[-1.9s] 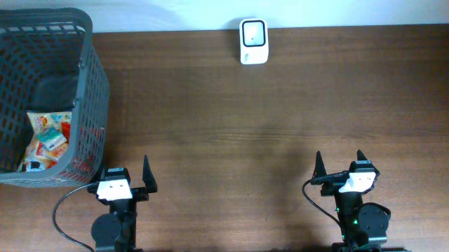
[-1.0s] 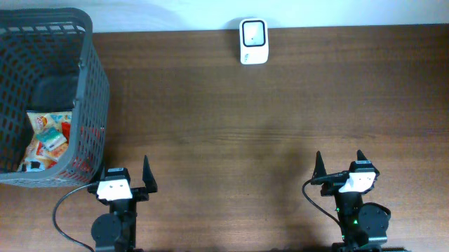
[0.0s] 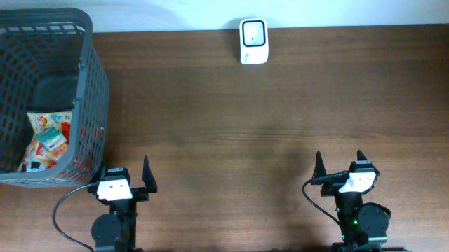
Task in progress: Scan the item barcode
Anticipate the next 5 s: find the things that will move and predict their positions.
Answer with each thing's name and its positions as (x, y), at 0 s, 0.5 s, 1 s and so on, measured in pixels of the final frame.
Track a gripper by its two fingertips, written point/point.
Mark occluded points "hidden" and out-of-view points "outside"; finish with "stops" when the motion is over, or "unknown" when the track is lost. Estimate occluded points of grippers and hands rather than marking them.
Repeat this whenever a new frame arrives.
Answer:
robot's left gripper: (104, 162)/(142, 157) (104, 162)/(142, 157) (106, 160)/(145, 156) (132, 147)/(171, 162) (119, 140)/(163, 156) (89, 102)/(137, 107) outside/(40, 10) outside (7, 105)/(34, 89) (37, 130)/(58, 117) (49, 144)/(70, 134)

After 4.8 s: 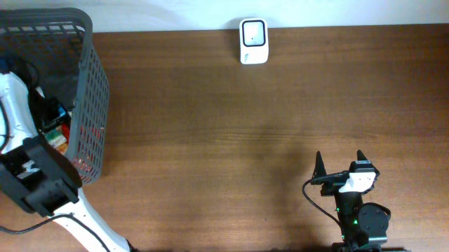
teal tissue pack: (51, 138) hidden hidden hidden (22, 27) (155, 27) (231, 97) (238, 136) (248, 136) stops
robot's left gripper: (49, 141)/(70, 130) (46, 153)/(67, 144) (52, 147)/(59, 144) (38, 112)/(45, 107) (41, 54)/(47, 49) (163, 55)/(171, 54) (226, 118)/(232, 119) (217, 116)/(243, 120) (139, 44)/(177, 38) outside/(28, 43) (29, 134)/(60, 108)

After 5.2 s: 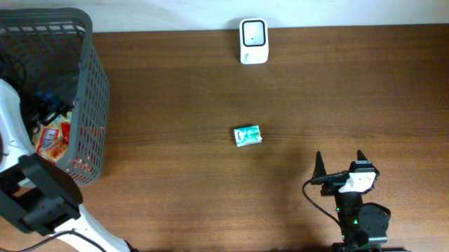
orange tissue pack: (55, 150) (55, 150) (55, 150) (21, 94) (91, 55) (210, 88) (213, 102) (217, 116) stops
robot's left gripper: (34, 144)/(64, 119) (48, 160)/(61, 147) (55, 155)/(55, 155) (11, 98)/(11, 98) (91, 59)/(91, 59) (205, 87)/(205, 87) (211, 112)/(222, 113) (197, 75)/(222, 77) (87, 35)/(135, 29) outside/(37, 69) (48, 147)/(76, 125)

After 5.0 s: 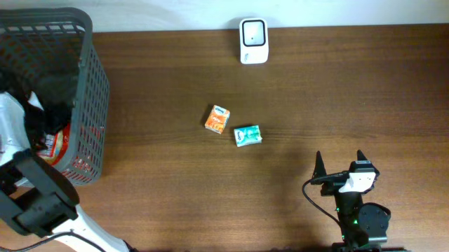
red Hacks candy bag: (69, 145) (69, 148) (67, 146) (20, 99) (60, 63) (206, 91) (238, 101) (270, 112) stops
robot's left gripper: (48, 147)/(76, 125) (66, 150)/(81, 139) (70, 136)/(71, 136) (13, 79)/(14, 78) (55, 39)/(56, 39) (218, 75)/(219, 75) (268, 91)/(269, 91) (280, 94)/(295, 101) (234, 48)/(265, 56) (51, 62)/(91, 48) (2, 111)/(32, 85)

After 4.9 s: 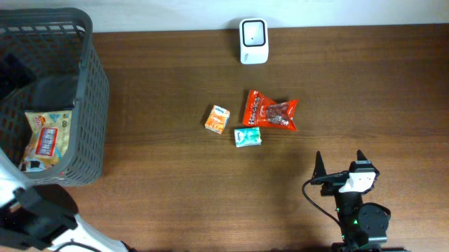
yellow printed packet: (46, 141) (46, 141) (46, 141) (46, 141) (46, 141) (45, 134) (31, 97) (95, 64) (180, 71) (202, 110) (199, 112)
robot's left gripper: (2, 102)/(35, 77) (7, 128)/(41, 104) (28, 132)/(63, 115) (50, 143)/(82, 129) (60, 138)/(61, 138) (58, 134)/(58, 134) (11, 74)/(11, 74) (82, 37)/(82, 37) (203, 63)/(203, 63) (207, 92)/(210, 92) (189, 69)/(224, 76)

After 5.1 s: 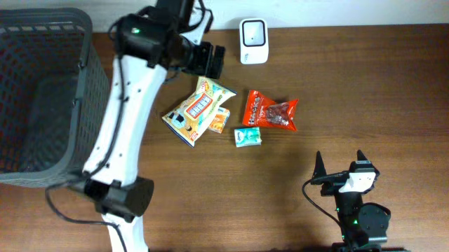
robot's left gripper: (184, 59)/(221, 66) (179, 65)/(217, 73) (209, 85)/(245, 97) (226, 92)/(257, 106) (232, 93)/(252, 102) (243, 91)/(263, 101) (263, 95)/(274, 100) (217, 83)/(243, 95) (215, 87)/(239, 104) (206, 90)/(218, 98) (213, 91)/(214, 91)

